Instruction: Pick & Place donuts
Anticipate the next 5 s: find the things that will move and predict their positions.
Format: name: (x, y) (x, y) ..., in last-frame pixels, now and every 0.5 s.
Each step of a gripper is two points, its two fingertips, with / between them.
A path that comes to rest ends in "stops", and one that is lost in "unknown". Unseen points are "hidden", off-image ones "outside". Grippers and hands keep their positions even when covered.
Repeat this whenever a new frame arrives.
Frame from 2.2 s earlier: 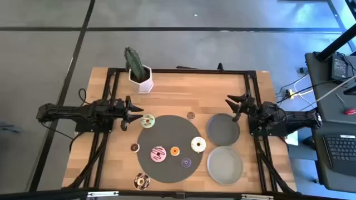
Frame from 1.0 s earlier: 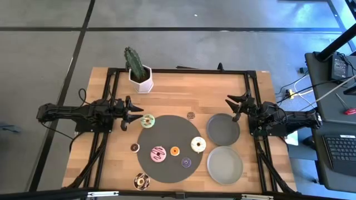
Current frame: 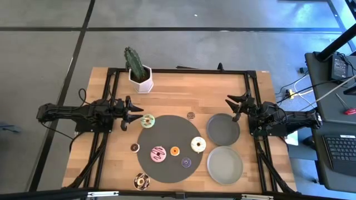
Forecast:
robot's right gripper: (225, 100)/(227, 96) (225, 100)/(227, 96) (225, 100)/(227, 96) (224, 104)/(225, 101) (218, 104)/(219, 100) (198, 108)/(200, 104) (193, 113)/(195, 109) (192, 114)/(193, 110) (192, 116)/(193, 112) (192, 117)/(194, 113) (193, 116)/(193, 115)

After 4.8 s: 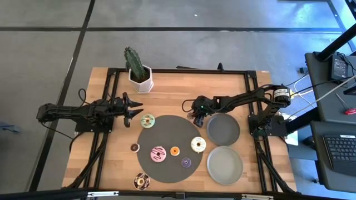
small brown sprinkled donut: (191, 116) (192, 116) (210, 119) (221, 124) (222, 126) (222, 126) hidden hidden hidden hidden hidden
white sprinkled donut: (198, 144) (198, 144) (198, 144) (198, 144) (198, 144) (198, 144) (198, 144) (198, 144) (198, 144) (198, 144) (206, 149)
robot's right gripper: (192, 117)/(193, 114) (193, 116)/(193, 115) (213, 119)/(213, 119) (225, 125)/(226, 124) (225, 125)/(225, 125) (224, 124)/(226, 122) (203, 122)/(204, 118) (199, 140)/(198, 135) (197, 143)/(196, 138) (197, 140)/(197, 140) (208, 150)/(208, 149)

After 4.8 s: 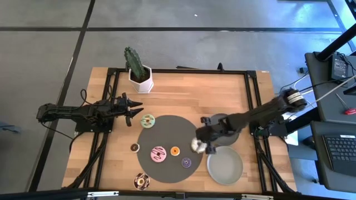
white sprinkled donut: (199, 144) (217, 155) (219, 155) (222, 156) stops
robot's right gripper: (198, 141)/(198, 140) (218, 151)/(218, 150) (223, 152)/(223, 151) (224, 151)/(224, 150) (222, 151)/(223, 145) (198, 148)/(198, 141) (190, 160)/(188, 154) (186, 162)/(185, 157) stops

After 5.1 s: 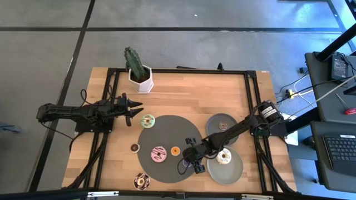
small purple donut: (187, 162) (203, 147) (215, 134) stops
robot's left gripper: (143, 104)/(144, 108) (143, 104)/(144, 108) (143, 104)/(144, 108) (143, 104)/(144, 108) (143, 104)/(144, 108) (143, 104)/(144, 108) (143, 105)/(144, 109) (145, 112)/(145, 116) (151, 118)/(152, 123) (150, 121)/(151, 126) (148, 124)/(150, 128)
robot's right gripper: (187, 161)/(187, 159) (204, 144)/(204, 143) (214, 130)/(215, 129) (216, 130)/(216, 129) (216, 131)/(217, 127) (201, 125)/(201, 121) (200, 118)/(199, 114) (197, 116)/(198, 112) stops

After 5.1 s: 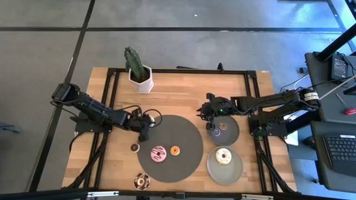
green iced donut: (147, 121) (161, 125) (174, 131) (182, 127) (184, 125) (185, 124) (186, 124) (189, 124) (210, 145) (217, 164) (218, 171)
robot's left gripper: (148, 125)/(149, 128) (161, 128)/(161, 128) (177, 141)/(177, 141) (184, 132)/(184, 132) (185, 127)/(185, 127) (187, 127)/(187, 127) (186, 126)/(186, 127) (185, 125)/(185, 130) stops
robot's right gripper: (197, 115)/(197, 111) (196, 115)/(196, 111) (192, 126)/(191, 122) (188, 125)/(188, 117) (186, 123)/(187, 115) (187, 124)/(187, 117) (188, 121)/(188, 120) (189, 118)/(189, 118) (214, 140)/(214, 140) (219, 162)/(219, 162) (220, 167)/(220, 166)

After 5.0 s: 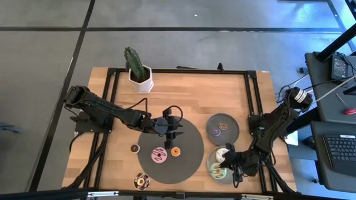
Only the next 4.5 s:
pink iced donut: (159, 155) (159, 155) (159, 155) (159, 155) (159, 155) (158, 155) (157, 155) (157, 155) (159, 152) (173, 134)
robot's left gripper: (183, 126)/(184, 132) (183, 126)/(184, 132) (181, 126)/(182, 132) (164, 139)/(165, 144) (163, 147)/(163, 152) (161, 149)/(161, 152) (159, 149)/(159, 154) (159, 149)/(158, 154) (159, 151)/(159, 151) (176, 124)/(176, 124)
robot's right gripper: (220, 167)/(220, 166) (221, 169)/(220, 166) (220, 170)/(219, 163) (211, 155)/(211, 148) (209, 152)/(208, 145) (207, 148)/(207, 141) (207, 148)/(206, 141) (207, 148)/(206, 141) (207, 148)/(206, 141) (199, 137)/(199, 129)

